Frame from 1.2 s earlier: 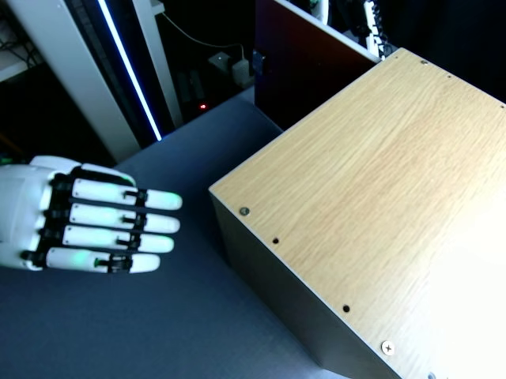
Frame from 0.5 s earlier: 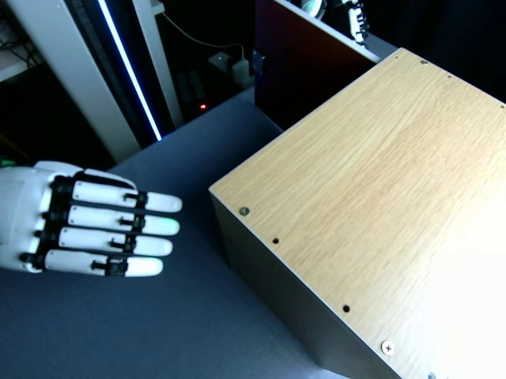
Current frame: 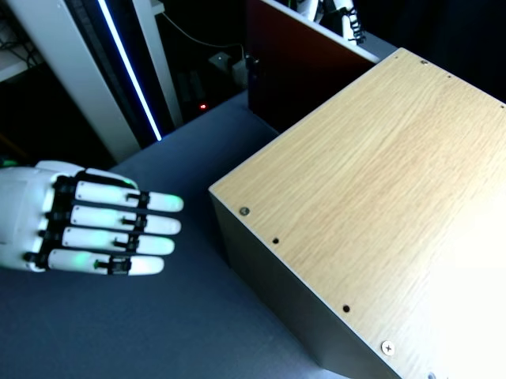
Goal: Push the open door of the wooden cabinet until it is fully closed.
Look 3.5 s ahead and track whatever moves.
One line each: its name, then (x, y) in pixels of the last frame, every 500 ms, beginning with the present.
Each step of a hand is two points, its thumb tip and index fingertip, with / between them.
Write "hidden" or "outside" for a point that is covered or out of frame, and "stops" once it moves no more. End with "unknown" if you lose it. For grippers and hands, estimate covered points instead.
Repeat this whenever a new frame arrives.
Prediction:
reddish-brown cabinet door: (305, 81) (295, 98) (284, 116) (274, 134) (285, 153) (293, 164) hidden hidden
left robot hand: (138, 190)/(183, 204) (138, 191)/(183, 204) (138, 191)/(183, 205) (138, 191)/(183, 205) (138, 193)/(183, 207) (137, 190)/(182, 204) (135, 181)/(180, 196) (134, 176)/(179, 191)
right robot hand: (303, 22)/(349, 61) (296, 34)/(340, 75) (289, 46)/(330, 89) (282, 58)/(321, 103) (279, 71)/(314, 114) (281, 68)/(319, 114) (292, 41)/(340, 95) (299, 24)/(353, 83)

